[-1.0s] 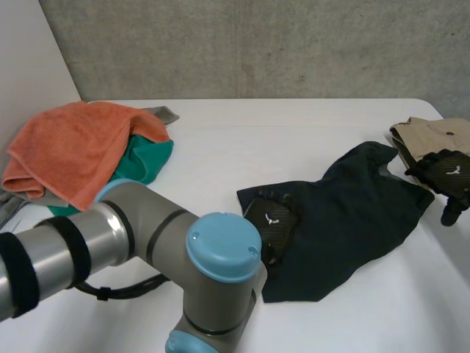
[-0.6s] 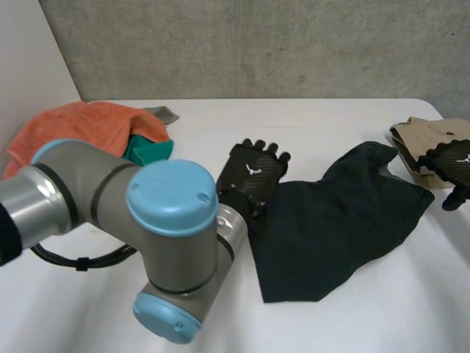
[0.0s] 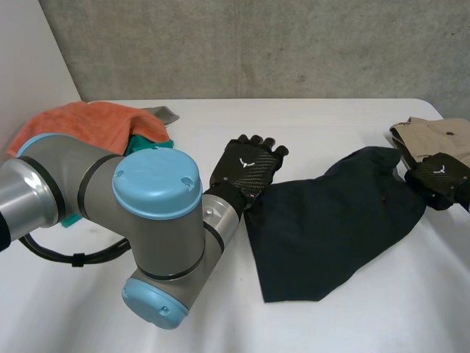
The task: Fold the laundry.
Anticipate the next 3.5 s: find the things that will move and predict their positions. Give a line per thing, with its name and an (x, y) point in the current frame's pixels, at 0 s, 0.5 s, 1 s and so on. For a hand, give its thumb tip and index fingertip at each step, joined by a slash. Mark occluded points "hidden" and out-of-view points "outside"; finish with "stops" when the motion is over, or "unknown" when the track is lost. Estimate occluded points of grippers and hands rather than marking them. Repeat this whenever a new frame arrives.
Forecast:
dark shorts: (330, 224) (313, 213) (303, 230) (303, 230) (303, 232) (304, 233) (295, 227) (285, 209)
left hand: (261, 206)/(283, 152) (215, 174)/(230, 96) (170, 136)/(177, 50) (281, 178)/(297, 118) (268, 222)/(278, 174) (276, 187)/(302, 124) (317, 208)/(380, 119) (315, 211)/(385, 120)
right hand: (427, 201)/(407, 176) (351, 137)/(334, 113) (301, 213)/(262, 154) (356, 193)/(331, 129) (339, 234)/(304, 180) (348, 220)/(311, 161) (336, 248)/(314, 192) (317, 221)/(304, 184)

